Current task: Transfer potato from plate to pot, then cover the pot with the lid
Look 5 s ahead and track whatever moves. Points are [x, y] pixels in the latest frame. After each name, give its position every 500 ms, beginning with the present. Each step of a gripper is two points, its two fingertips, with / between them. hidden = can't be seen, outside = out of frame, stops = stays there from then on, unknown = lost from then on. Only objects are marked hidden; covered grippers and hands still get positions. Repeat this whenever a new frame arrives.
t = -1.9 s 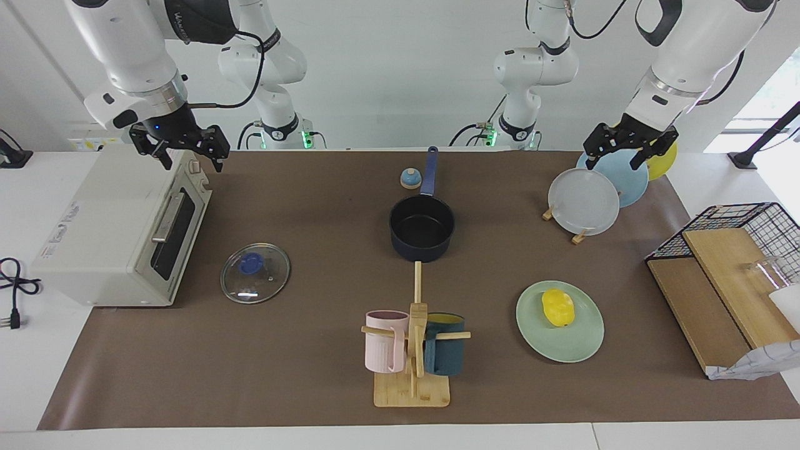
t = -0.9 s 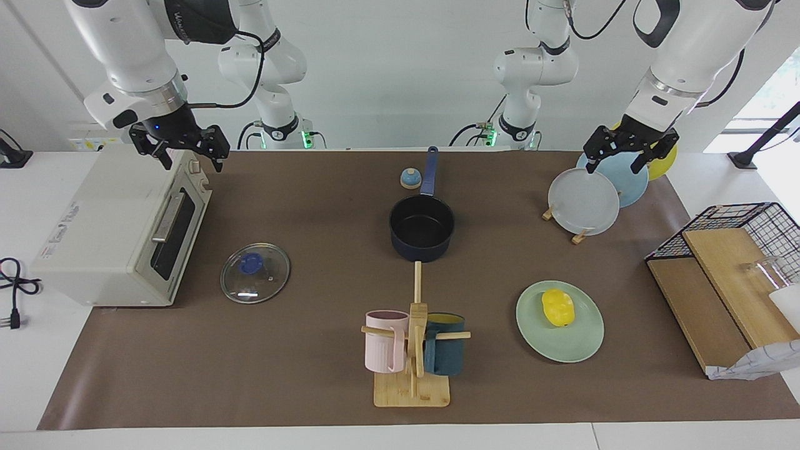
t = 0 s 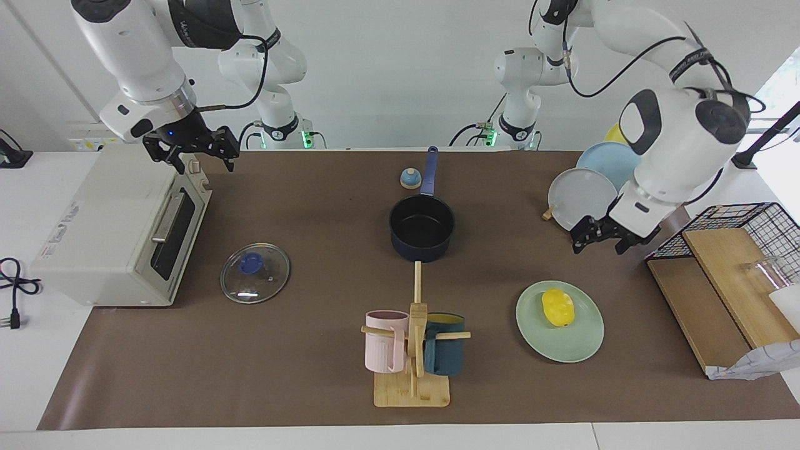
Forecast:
yellow potato: [558, 306] [558, 308] [550, 307] [546, 306] [546, 306] [548, 305] [547, 300] [458, 231] [427, 214] [424, 219] [422, 221]
robot's left gripper: [567, 272]/[605, 273] [542, 306]/[577, 303] [539, 314]/[572, 304] [540, 315]/[572, 305] [536, 320]/[565, 308] [541, 320]/[559, 311] [534, 300]/[556, 292] [435, 220]/[459, 216] [412, 218]/[435, 217] [412, 224]/[433, 223] [407, 228]/[428, 227]
robot's right gripper: [194, 184]/[238, 180] [235, 243]/[274, 233] [235, 274]/[271, 261] [230, 273]/[265, 261] [235, 272]/[264, 263] [238, 272]/[263, 264] [237, 269]/[262, 261] [243, 266]/[269, 257] [232, 269]/[267, 259] [240, 268]/[264, 261] [242, 264]/[267, 256]

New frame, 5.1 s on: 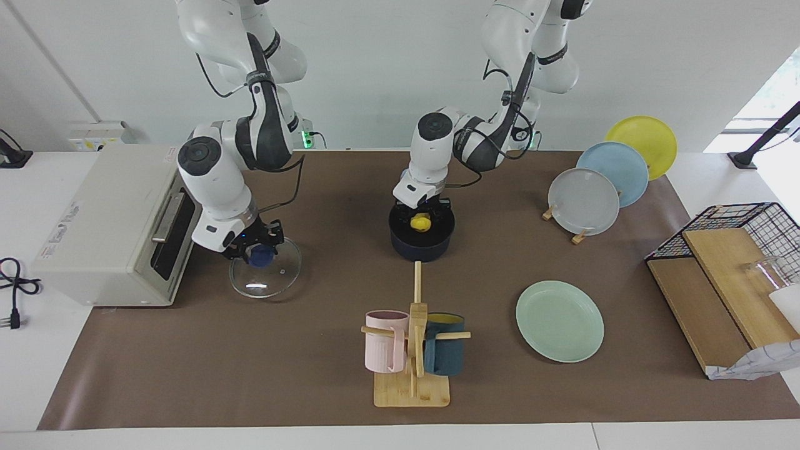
glass lid with blue knob: [265, 267] [287, 255] [326, 245] [340, 241] [387, 223] [414, 214] [420, 216] stops
robot's left gripper: [407, 228]/[428, 227] [406, 229]/[429, 228] [402, 230]/[433, 229] [422, 218]/[457, 215] [496, 196]/[535, 192] [592, 196]/[633, 194] [596, 171]/[638, 170] [595, 172]/[637, 172] [597, 178]/[639, 177] [592, 172]/[634, 171] [593, 171]/[635, 170]
robot's right gripper: [247, 261]/[272, 254] [286, 244]/[311, 236] [311, 237]/[336, 231] [319, 235]/[344, 230] [384, 211]/[408, 208] [409, 201]/[433, 198] [409, 207]/[432, 204] [410, 210]/[433, 208] stops

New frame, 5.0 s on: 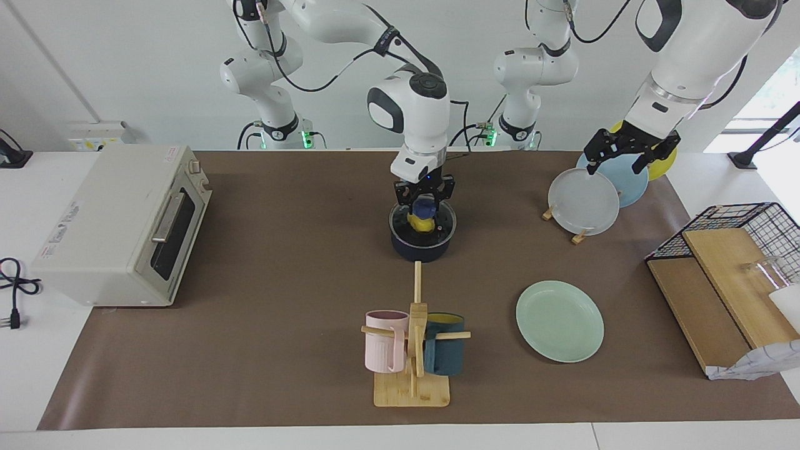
robot's right gripper: [412, 213]/[435, 210] [403, 218]/[437, 214] [386, 204]/[424, 203] [292, 181]/[335, 182] [234, 145]/[280, 144] [187, 157]/[234, 155] [187, 157]/[233, 155] [184, 159]/[229, 158] [181, 160]/[227, 159] stops

